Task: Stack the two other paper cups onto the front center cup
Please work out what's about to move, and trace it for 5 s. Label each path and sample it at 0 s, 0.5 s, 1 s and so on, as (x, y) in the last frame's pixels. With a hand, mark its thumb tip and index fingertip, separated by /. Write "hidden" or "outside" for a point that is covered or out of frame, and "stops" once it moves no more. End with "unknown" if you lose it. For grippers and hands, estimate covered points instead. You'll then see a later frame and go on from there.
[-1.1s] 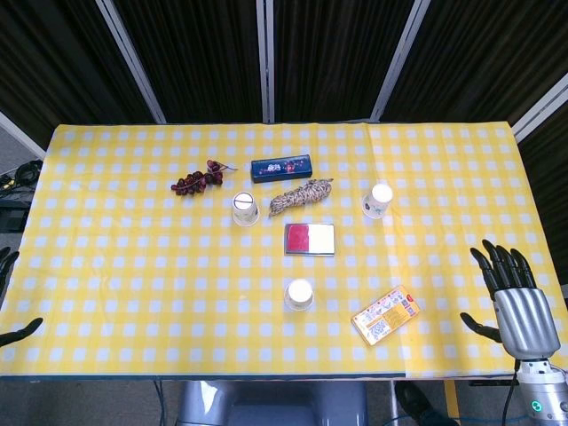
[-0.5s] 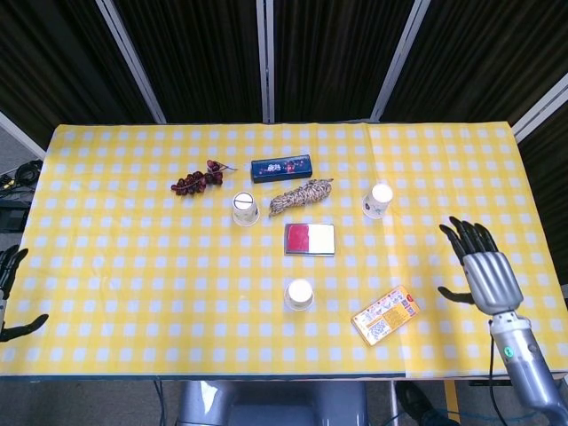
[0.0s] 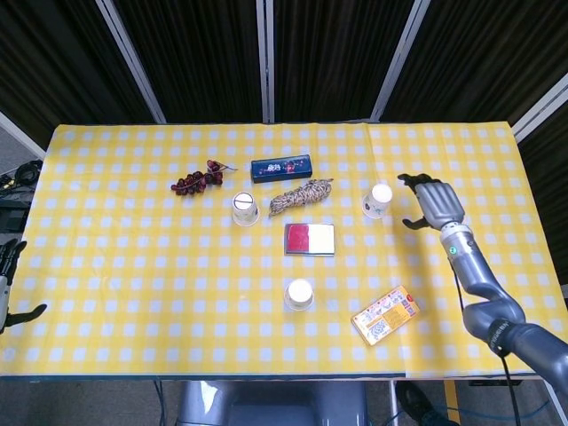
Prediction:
white paper cup: (377, 201) (377, 201) (376, 200) (363, 212) (338, 245) (315, 277) (301, 291) stops
left robot hand: (46, 305)/(26, 241) (39, 303)/(15, 240) (37, 302)/(14, 239) (39, 302)/(16, 239) (42, 304)/(20, 239) (42, 304)/(20, 240) (41, 304)/(18, 239) (40, 303)/(17, 239) (54, 291)/(36, 227) (101, 261)/(99, 198) (186, 228)/(203, 177)
right robot hand: (403, 220)/(398, 178) (379, 209)/(375, 175) (375, 206)/(371, 178) (365, 219)/(358, 193) (344, 254)/(330, 229) (324, 289)/(304, 265) (309, 301)/(286, 278) (321, 304)/(283, 265) (373, 294)/(340, 244) (448, 279)/(435, 220) (451, 292)/(451, 228)

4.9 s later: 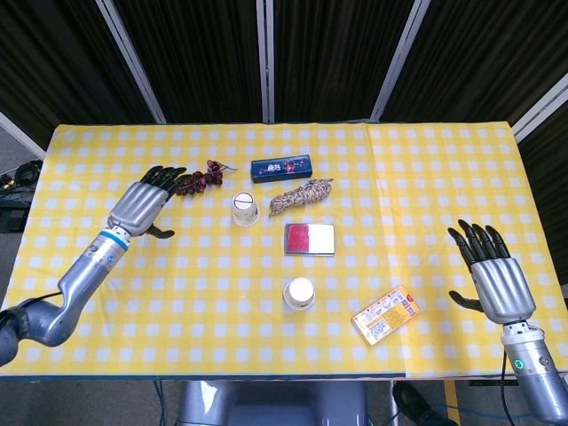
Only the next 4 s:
white paper cup with black line: (245, 209) (245, 209) (245, 209) (249, 213) (267, 236) (283, 272) (294, 285) (299, 290) (299, 293)
left robot hand: (174, 233)/(191, 176) (234, 212)/(250, 183) (244, 216)/(257, 192) (247, 220)/(257, 202) (262, 244)/(275, 224) (275, 281)/(293, 263) (288, 294)/(307, 277) (294, 298)/(313, 283) (289, 303)/(326, 275)
right robot hand: (449, 293)/(448, 229) (461, 288)/(462, 224) (462, 286)/(465, 223) (462, 286)/(465, 222) (460, 287)/(464, 223) (462, 286)/(466, 221) (465, 285)/(471, 220) stops

